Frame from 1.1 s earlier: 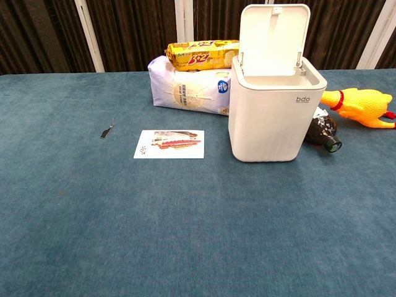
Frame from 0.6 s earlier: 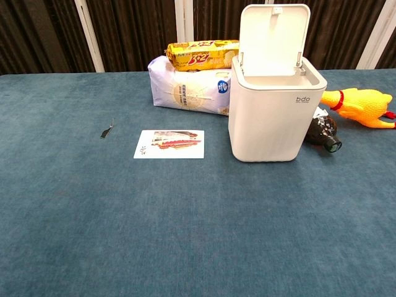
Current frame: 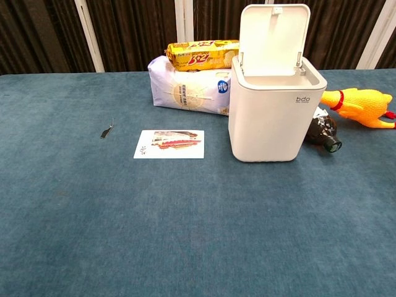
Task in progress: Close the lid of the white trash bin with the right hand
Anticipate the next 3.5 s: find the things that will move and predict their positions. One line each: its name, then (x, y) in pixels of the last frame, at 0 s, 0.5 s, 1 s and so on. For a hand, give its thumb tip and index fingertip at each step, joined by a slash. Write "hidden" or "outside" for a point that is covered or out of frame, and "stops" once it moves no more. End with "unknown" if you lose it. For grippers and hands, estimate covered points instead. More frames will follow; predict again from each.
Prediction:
white trash bin lid: (273, 40) (273, 40) (273, 40) (274, 40) (276, 45) (276, 67) (277, 70) (277, 71)
right robot hand: outside (391, 23)/(379, 0) (335, 36)/(305, 0) (318, 35)/(285, 7) (321, 51)/(280, 25) (321, 94)/(271, 71) (321, 107)/(271, 83) (321, 110)/(270, 85)

